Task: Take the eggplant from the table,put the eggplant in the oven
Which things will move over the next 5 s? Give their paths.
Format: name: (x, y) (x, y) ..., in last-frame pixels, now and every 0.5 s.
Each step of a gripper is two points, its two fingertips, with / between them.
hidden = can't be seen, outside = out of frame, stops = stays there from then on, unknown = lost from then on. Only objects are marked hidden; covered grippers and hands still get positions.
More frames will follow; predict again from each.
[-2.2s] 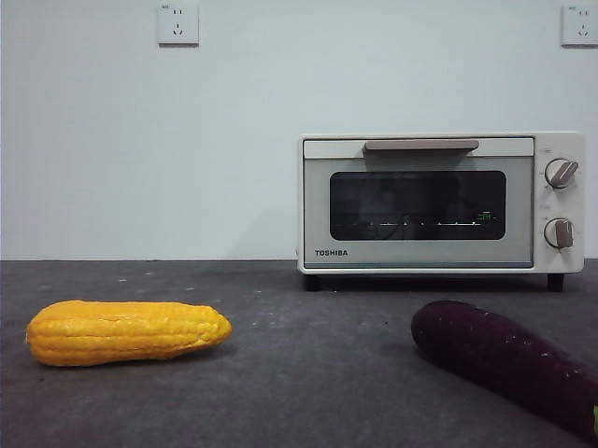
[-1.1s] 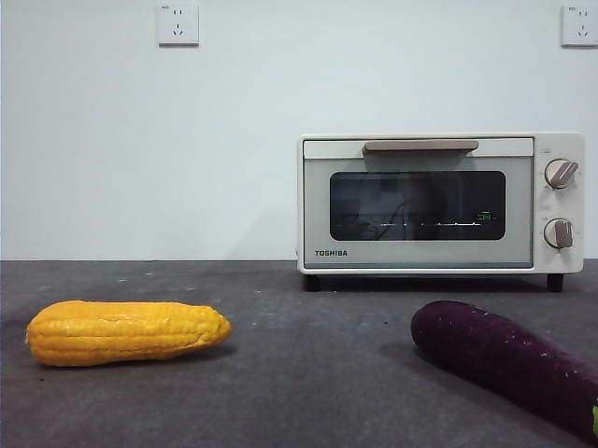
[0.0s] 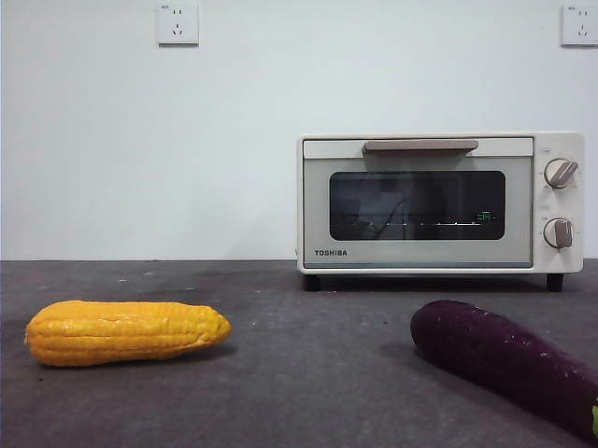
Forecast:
oven door with glass window: (418, 202) (418, 202) (418, 202) (418, 202) (418, 202) (418, 202) (424, 203) (434, 233) (445, 277) stops
left gripper: outside outside outside (374, 75)/(378, 71) (394, 117)/(398, 114) (399, 132)/(402, 128) (444, 149)/(448, 145) (490, 161)/(495, 157) (522, 175)/(528, 170) outside outside

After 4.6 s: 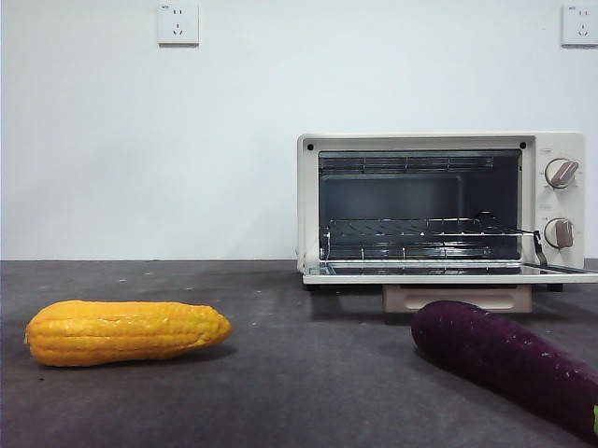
purple eggplant: (512, 368) (512, 368) (512, 368) (512, 368) (512, 368) (512, 368) (512, 368) (512, 368) (512, 368) (460, 252) (423, 173)
right gripper: outside outside outside outside outside outside (548, 207)/(596, 215) (511, 348)/(596, 351) (559, 423)/(596, 406) (497, 292)/(538, 280) (438, 191)/(480, 193)

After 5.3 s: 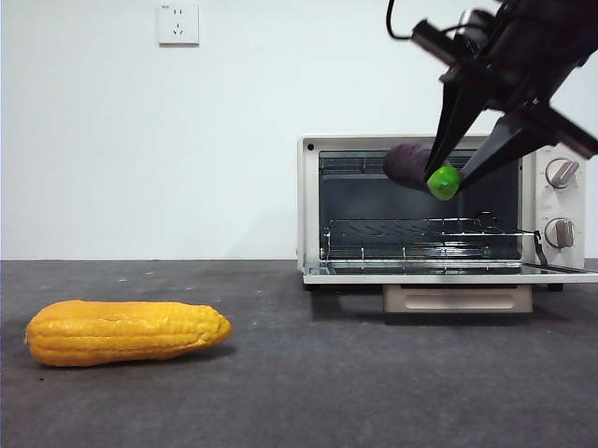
purple eggplant: (420, 169) (421, 188) (438, 201) (437, 214) stops
left gripper: outside outside outside outside outside outside outside outside outside (213, 147)/(218, 142) (262, 255)/(265, 250)
right gripper: (425, 181)/(458, 191) (412, 198)/(435, 208) (422, 202)/(447, 210) (429, 194)/(456, 208) (435, 164)/(464, 178) (446, 120)/(477, 135) outside outside outside outside outside

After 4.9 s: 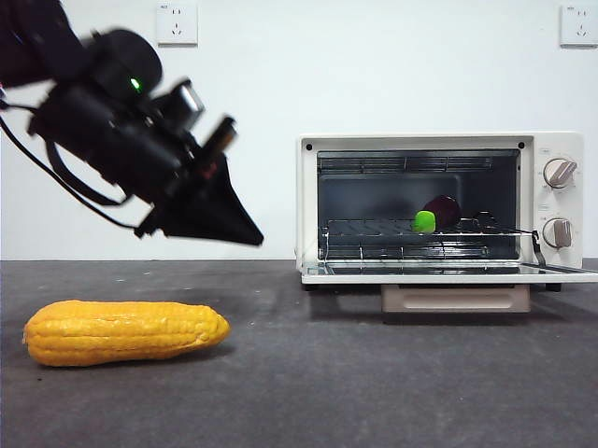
purple eggplant: (438, 214) (438, 214) (438, 214) (437, 209) (431, 204) (423, 205) stops
oven door with glass window: (445, 277) (445, 277) (445, 277) (444, 258) (433, 221) (421, 201) stops
left gripper: (259, 245)/(263, 240) (273, 296)/(276, 291) (301, 306)/(305, 301) (314, 279)/(318, 275) (324, 222)/(327, 217) (319, 160)/(322, 156) (302, 126)/(305, 122) outside outside outside outside

